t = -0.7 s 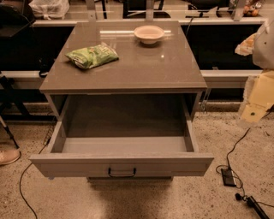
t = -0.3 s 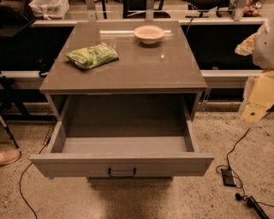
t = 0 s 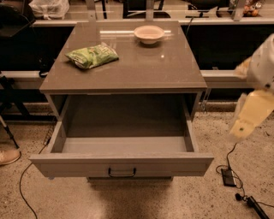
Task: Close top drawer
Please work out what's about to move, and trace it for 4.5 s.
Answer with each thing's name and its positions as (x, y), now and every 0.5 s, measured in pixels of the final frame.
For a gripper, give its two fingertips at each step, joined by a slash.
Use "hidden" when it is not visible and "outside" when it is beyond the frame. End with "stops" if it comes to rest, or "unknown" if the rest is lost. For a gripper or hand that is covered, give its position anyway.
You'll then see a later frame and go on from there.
gray top drawer with black handle: (124, 135) (124, 135) (124, 135) (124, 135) (124, 131) (125, 124) (125, 116) (125, 111) (125, 105) (125, 102)
robot gripper with yellow fingers: (233, 139)/(235, 73) (204, 161)/(211, 131) (189, 172)/(195, 157) (179, 176)/(181, 168) (173, 173)/(173, 167) (169, 165)/(167, 159) (165, 154)/(163, 148) (162, 144)/(161, 139) (159, 136)/(158, 131) (158, 131)/(157, 126)

